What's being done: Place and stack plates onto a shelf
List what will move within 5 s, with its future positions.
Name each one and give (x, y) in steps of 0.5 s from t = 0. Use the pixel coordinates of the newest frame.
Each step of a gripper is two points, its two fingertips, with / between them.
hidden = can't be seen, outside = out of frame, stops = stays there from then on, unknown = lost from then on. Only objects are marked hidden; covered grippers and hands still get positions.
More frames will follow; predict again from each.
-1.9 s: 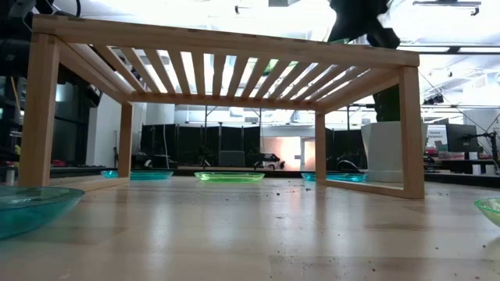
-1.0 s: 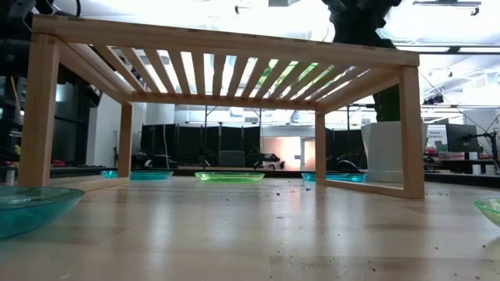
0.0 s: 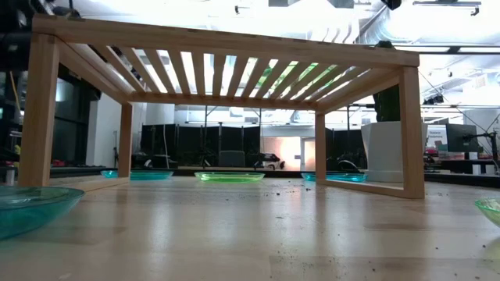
wooden slatted shelf: (225, 106) (225, 106) (225, 106) (229, 107) (249, 112) (262, 114) (273, 117) stops
green plastic plate: (303, 79) (303, 79) (303, 79) (304, 79) (310, 79) (317, 80) (325, 81) stops
blue plastic plate: (137, 175) (137, 175) (137, 175) (137, 175) (137, 175) (137, 175) (137, 175) (137, 175) (137, 175) (138, 174) (139, 143)
left gripper: (95, 100)/(102, 84) (116, 7)/(101, 5) (116, 50)/(109, 34) (88, 102)/(96, 76) (132, 115)/(128, 84) (125, 123)/(101, 95) (105, 130)/(59, 106) (89, 163)/(28, 141) (100, 170)/(52, 161) (114, 170)/(92, 170) (111, 140)/(107, 144)
right gripper: outside outside outside (332, 2)/(339, 8) (344, 11)/(348, 17) stops

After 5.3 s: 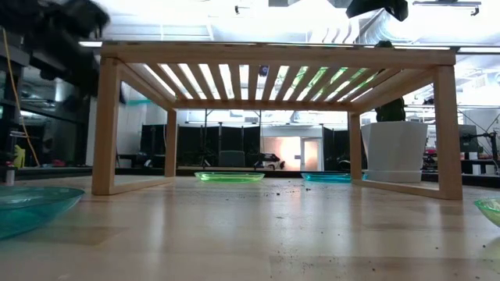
blue plastic plate: (139, 98) (178, 1) (205, 29) (219, 55) (223, 61) (208, 73) (204, 76) stops
left gripper: (109, 95)/(105, 101) (159, 2)/(155, 7) (176, 32)/(172, 36) (185, 55)/(180, 60) (187, 61)/(182, 66) (187, 50)/(175, 51) outside outside outside outside outside

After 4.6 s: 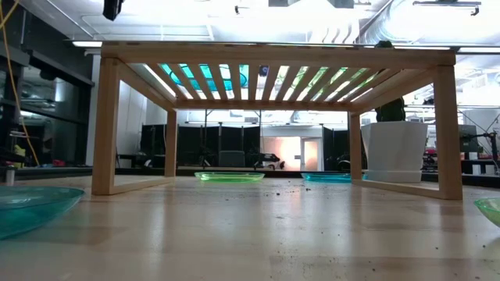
blue plastic plate: hidden hidden hidden hidden hidden hidden (200, 35) (208, 49) (208, 58) (205, 65) (203, 71)
right gripper: outside outside outside outside outside outside (241, 41)/(245, 44) (244, 47)/(249, 53) (264, 37)/(270, 47) (288, 22)/(295, 37) (311, 8)/(320, 27)

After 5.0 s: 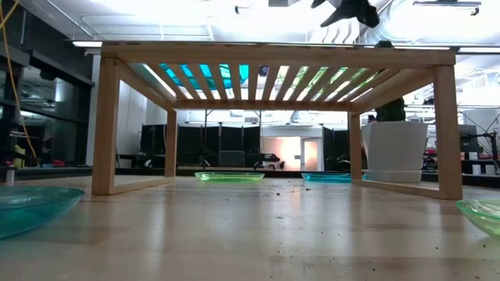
left gripper: outside outside outside outside outside outside outside outside outside (297, 53)/(292, 59) (288, 33)/(283, 46)

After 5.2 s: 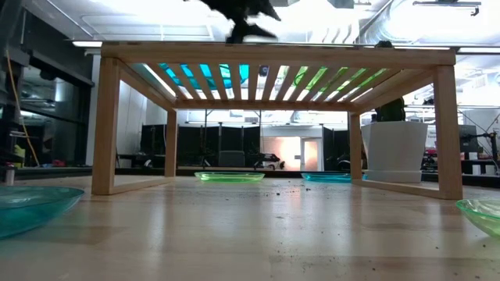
green plastic plate: (485, 216) (485, 216) (485, 216) (485, 216) (484, 217) (479, 223) (475, 226) (470, 185) (458, 81) (428, 33) (387, 22)
right gripper: outside outside outside outside outside outside outside outside (465, 43)/(471, 55) (440, 36)/(445, 47) (398, 26)/(402, 35)

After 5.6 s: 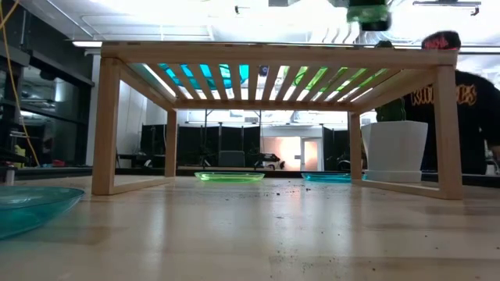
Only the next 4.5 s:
green plastic plate: (337, 9) (343, 43) (340, 51) (338, 58) (337, 65) (336, 71) stops
blue plastic plate: (30, 209) (30, 209) (30, 209) (30, 209) (30, 209) (30, 209) (31, 209) (46, 196) (112, 128) (179, 61)
right gripper: (348, 12)/(350, 20) (356, 41)/(359, 47) (351, 45)/(363, 53) (353, 31)/(365, 43) (358, 14)/(366, 31) (364, 1)/(367, 23) (366, 2)/(368, 25) stops

